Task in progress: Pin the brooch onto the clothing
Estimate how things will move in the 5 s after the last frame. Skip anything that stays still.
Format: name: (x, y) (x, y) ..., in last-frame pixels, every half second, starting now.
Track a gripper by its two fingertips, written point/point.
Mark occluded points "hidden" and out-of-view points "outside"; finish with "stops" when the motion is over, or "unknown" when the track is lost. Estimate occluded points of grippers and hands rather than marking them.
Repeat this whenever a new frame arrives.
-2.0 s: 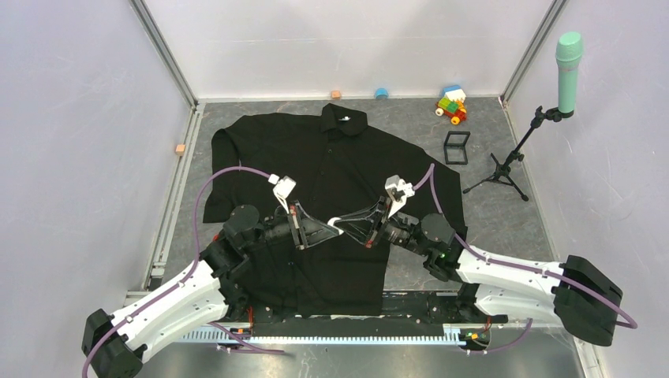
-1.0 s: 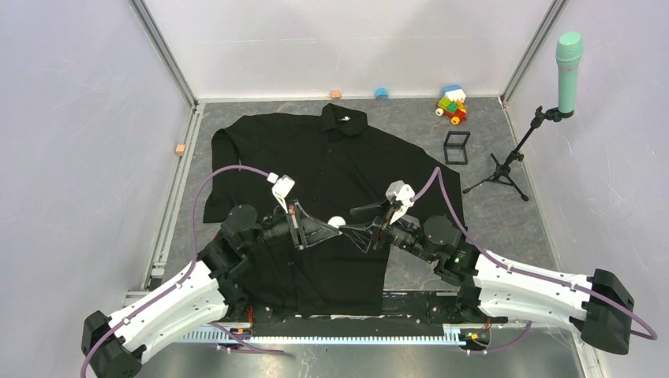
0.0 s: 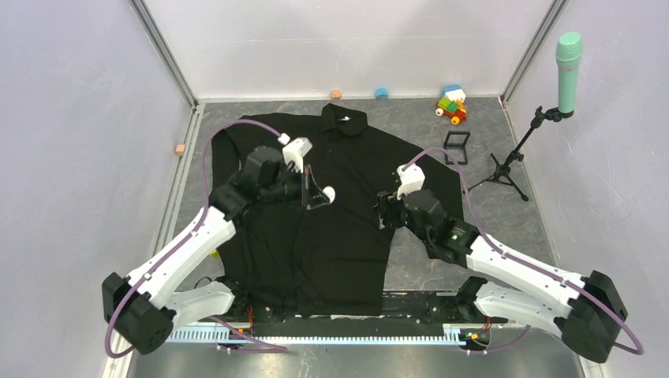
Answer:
round brooch: (327, 194) (310, 162) (301, 165) (302, 164) (306, 167) (313, 174) (329, 181) (345, 183) stops
robot's left gripper: (329, 199)/(329, 199) (308, 163)/(308, 163) (303, 169)/(303, 169) (303, 168)/(303, 168) (307, 171)/(307, 171) (315, 178)/(315, 178) (332, 183)/(332, 183) (346, 187)/(346, 187) stops
robot's right gripper: (374, 207)/(396, 200) (396, 202)/(411, 198) (393, 194)/(398, 193) (392, 192)/(407, 188) (385, 191)/(403, 184) (366, 169)/(380, 164) (359, 176)/(370, 170) (360, 173)/(366, 170) (363, 175)/(363, 175) (360, 179)/(360, 179) (358, 181)/(358, 181)

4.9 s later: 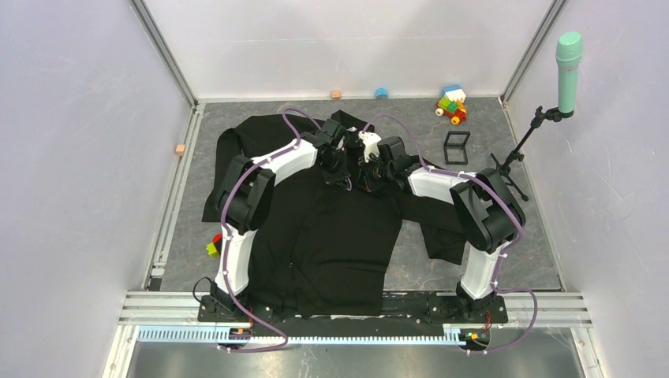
round brooch: (348, 184) (349, 184) (350, 185) (350, 187) (346, 188) (346, 186) (348, 183) (341, 206) (338, 216) stops
black shirt: (327, 207) (327, 207) (327, 207) (327, 208) (327, 208) (327, 209) (326, 215) (318, 235) (317, 239) stops
robot's left gripper: (349, 187)/(349, 187) (350, 187)/(350, 187) (351, 187)/(351, 187) (353, 189)/(353, 189) (348, 190)/(348, 190) (348, 190)/(348, 190) (350, 185)/(350, 185) (342, 211)/(342, 211) (339, 222)/(339, 222) (339, 227)/(339, 227) (340, 228)/(340, 228)
robot's right gripper: (358, 182)/(358, 182) (357, 181)/(357, 181) (354, 184)/(354, 184) (356, 191)/(356, 191) (356, 196)/(364, 191) (376, 177)/(391, 169) (372, 185)/(386, 175) (357, 205)/(363, 192) (346, 224)/(349, 211) (344, 224)/(345, 217) (343, 225)/(343, 221)

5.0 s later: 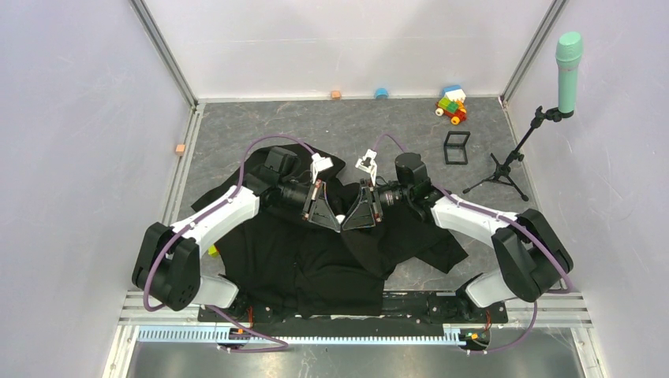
robot's right gripper: (343, 226)/(343, 221) (342, 226)/(342, 224) (343, 227)/(343, 226) (342, 228)/(342, 227) (342, 229)/(342, 227) (343, 230)/(343, 228) (344, 231)/(344, 228) (346, 231)/(347, 228) (349, 228)/(351, 220) stops

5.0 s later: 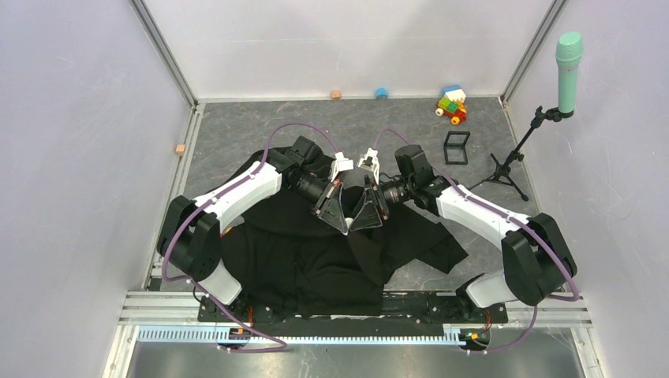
round brooch: (349, 223) (348, 222) (347, 222) (346, 221) (345, 220) (346, 218) (345, 215) (338, 223) (322, 253) stops
robot's left gripper: (347, 230)/(347, 230) (347, 230)/(347, 230) (347, 230)/(347, 230) (345, 229)/(345, 229) (344, 228)/(344, 228) (345, 225)/(345, 225) (345, 222)/(345, 222) (340, 220)/(340, 220) (317, 207)/(337, 211) (281, 186)/(305, 179) (282, 192)/(304, 182)
robot's right gripper: (351, 227)/(351, 218) (349, 225)/(349, 221) (347, 225)/(347, 222) (346, 223)/(347, 220) (346, 223)/(347, 220) (349, 220)/(350, 218) (347, 215)/(349, 213) (349, 208)/(354, 204) (372, 188)/(388, 179) (369, 212)/(386, 203) (369, 205)/(372, 203)

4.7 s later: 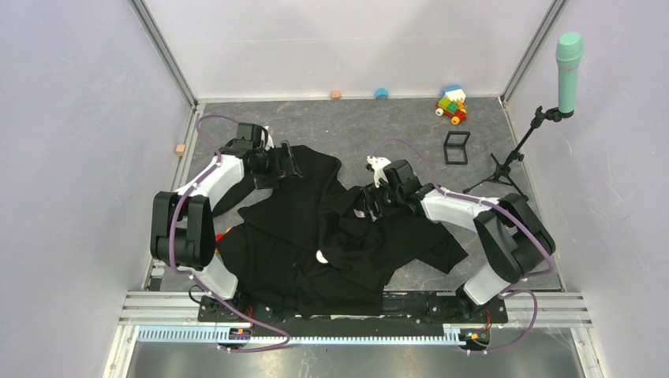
round brooch: (322, 257) (326, 255) (335, 232) (345, 205) (352, 194) (353, 192) (353, 192) (357, 194) (373, 194) (382, 195) (383, 195)
black shirt: (318, 239) (319, 237) (322, 229) (324, 222) (325, 219) (325, 218) (325, 218) (326, 218) (331, 218) stops
robot's left gripper: (279, 184)/(302, 175) (281, 196)/(303, 186) (274, 192)/(296, 181) (262, 191)/(283, 178) (257, 183)/(280, 172) (312, 204)/(335, 208) (300, 227)/(322, 233) (301, 235)/(314, 238) (304, 238)/(304, 238) (298, 251)/(298, 251) (309, 233)/(325, 236)
robot's right gripper: (366, 213)/(381, 205) (371, 196)/(371, 196) (380, 160)/(380, 160) (387, 138)/(387, 138) (376, 121)/(398, 115) (412, 171)/(439, 165) (441, 206)/(468, 207) (447, 207)/(456, 208) (476, 215)/(476, 215) (487, 216)/(489, 216) (459, 186)/(485, 189)

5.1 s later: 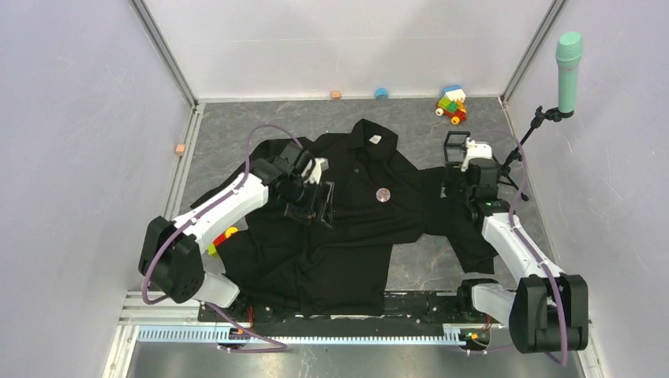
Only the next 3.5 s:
round brooch: (383, 195) (383, 195) (382, 193) (378, 184) (372, 172) stops
black shirt: (333, 217) (335, 216) (336, 214) (334, 209) (333, 203) stops
robot's left gripper: (310, 221)/(331, 224) (295, 155)/(317, 147) (290, 155)/(311, 146) (279, 141)/(299, 130) (273, 132)/(292, 120) (271, 126)/(290, 115) (230, 99)/(257, 88) (208, 164)/(238, 153)
robot's right gripper: (446, 184)/(472, 185) (402, 169)/(416, 170) (388, 161)/(401, 162) (383, 146)/(397, 147) (378, 132)/(393, 133) (386, 130)/(410, 129) (445, 140)/(478, 142) (468, 167)/(503, 174)

